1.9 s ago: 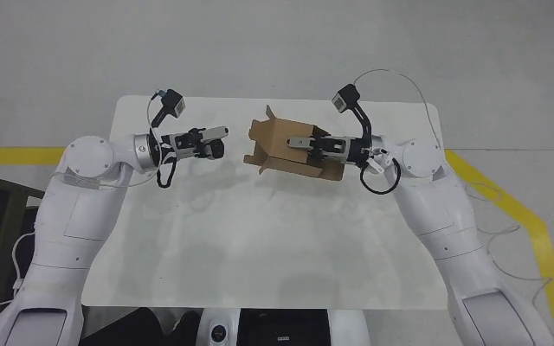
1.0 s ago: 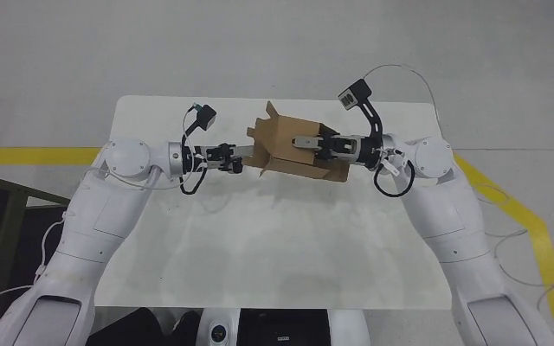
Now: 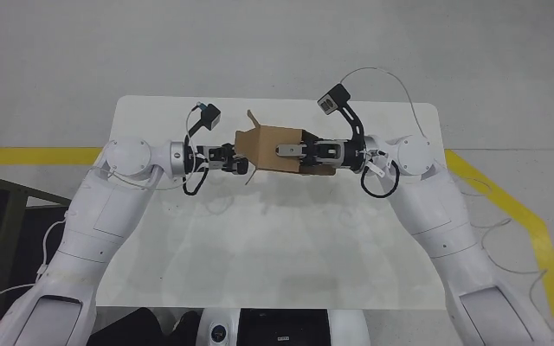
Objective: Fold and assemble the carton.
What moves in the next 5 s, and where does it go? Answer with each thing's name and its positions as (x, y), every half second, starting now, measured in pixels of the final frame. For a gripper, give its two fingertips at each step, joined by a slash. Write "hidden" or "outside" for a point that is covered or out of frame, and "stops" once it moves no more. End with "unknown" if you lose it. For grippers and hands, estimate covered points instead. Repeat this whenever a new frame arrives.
brown cardboard carton: (280, 150) (293, 132) (293, 128) (283, 138) (277, 142) (277, 143) (277, 144) (282, 165) (272, 172) (279, 162) (280, 159)
robot's left gripper: (248, 164)/(259, 150) (245, 165)/(257, 152) (250, 165)/(261, 153) (243, 158)/(252, 143) (247, 161)/(256, 148) (248, 162)/(257, 150) (249, 164)/(258, 151) (229, 147)/(235, 130) (239, 159)/(248, 144) (243, 164)/(253, 151) (246, 166)/(257, 154)
robot's right gripper: (275, 151)/(275, 151) (296, 121)/(296, 121) (288, 126)/(288, 126) (278, 138)/(278, 138) (271, 142)/(271, 142) (271, 142)/(271, 142) (272, 143)/(272, 143) (275, 167)/(275, 167) (266, 176)/(266, 176) (276, 157)/(276, 157) (270, 163)/(270, 163)

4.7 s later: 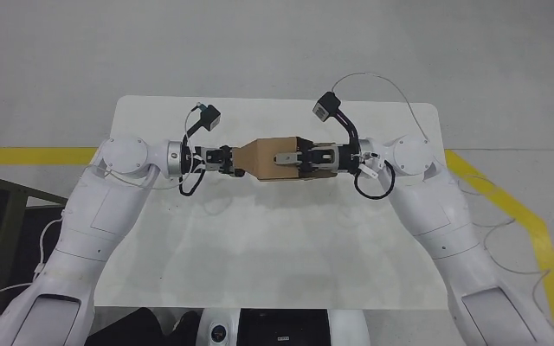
robot's left gripper: (246, 166)/(256, 154) (246, 166)/(257, 154) (245, 165)/(256, 153) (235, 155)/(242, 142) (237, 157)/(250, 148) (232, 156)/(247, 148) (239, 162)/(255, 155) (246, 165)/(259, 158) (248, 166)/(259, 158) (250, 166)/(253, 154) (257, 168)/(258, 154)
robot's right gripper: (274, 159)/(274, 160) (270, 163)/(270, 163) (270, 163)/(270, 163) (287, 151)/(287, 151) (280, 156)/(280, 156) (283, 151)/(283, 151) (279, 150)/(279, 150) (271, 155)/(271, 155) (268, 157)/(268, 157) (274, 152)/(274, 152) (276, 148)/(276, 148)

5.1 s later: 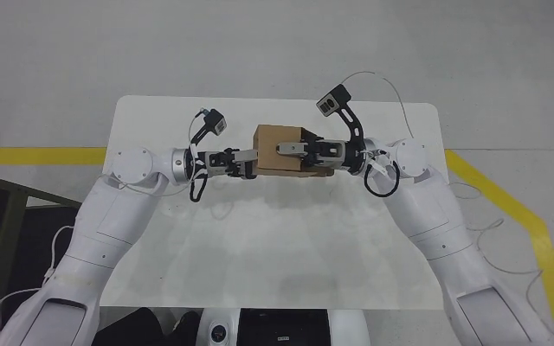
brown cardboard carton: (284, 152) (284, 153) (284, 153) (284, 155) (282, 166) (280, 177) (279, 181) stops
robot's left gripper: (258, 168)/(258, 153) (261, 168)/(261, 153) (261, 170)/(262, 155) (250, 159)/(253, 146) (231, 138)/(248, 159) (227, 146)/(250, 188) (229, 154)/(247, 202) (244, 160)/(257, 209) (252, 156)/(265, 204) (260, 157)/(273, 204) (262, 160)/(274, 207)
robot's right gripper: (276, 149)/(276, 149) (273, 150)/(273, 150) (273, 151)/(273, 151) (277, 151)/(277, 151) (273, 171)/(273, 171) (265, 178)/(266, 179) (272, 167)/(285, 183) (289, 171)/(298, 184) (292, 176)/(300, 186) (287, 193)/(294, 208) (287, 186)/(289, 199)

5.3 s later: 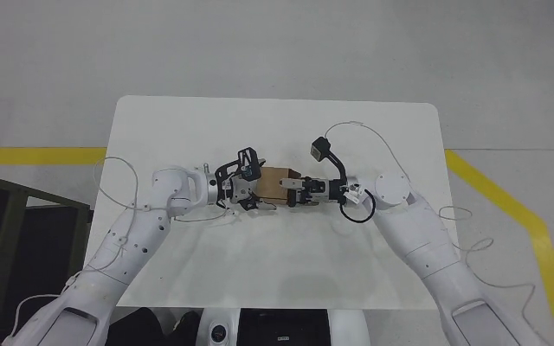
robot's right gripper: (282, 182)/(284, 195) (287, 178)/(287, 191) (303, 166)/(304, 180) (295, 173)/(298, 178) (286, 186)/(291, 191) (283, 178)/(283, 191) (279, 177)/(279, 193) (277, 175)/(278, 192) (291, 174)/(291, 191) (319, 175)/(321, 189) (311, 190)/(313, 204)

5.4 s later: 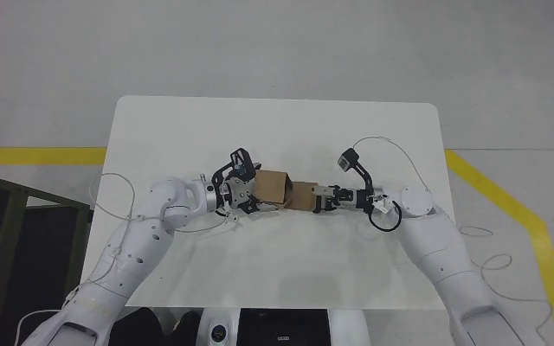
robot's right gripper: (314, 189)/(308, 202) (312, 182)/(301, 193) (302, 178)/(293, 190) (291, 177)/(284, 190) (283, 182)/(282, 189) (283, 188)/(285, 194) (284, 192)/(286, 196) (283, 193)/(287, 197) (279, 192)/(283, 195) (282, 187)/(286, 192) (292, 189)/(293, 189)

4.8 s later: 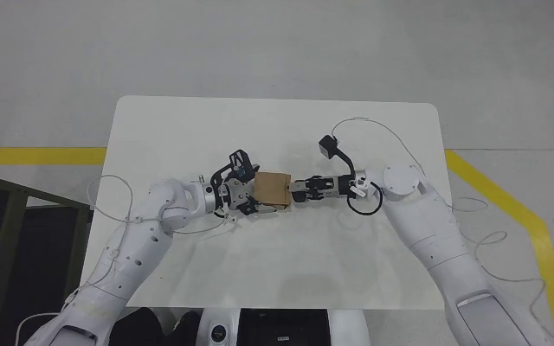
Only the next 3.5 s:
robot's left gripper: (258, 168)/(275, 211) (258, 168)/(275, 211) (259, 168)/(276, 212) (255, 166)/(273, 211) (229, 146)/(252, 189) (201, 115)/(235, 145) (184, 99)/(223, 126) (181, 100)/(219, 127)
robot's right gripper: (287, 187)/(291, 192) (292, 191)/(292, 191) (281, 194)/(281, 194) (284, 189)/(286, 190) (299, 174)/(305, 178) (343, 139)/(353, 136) (378, 117)/(394, 116) (384, 111)/(400, 112)

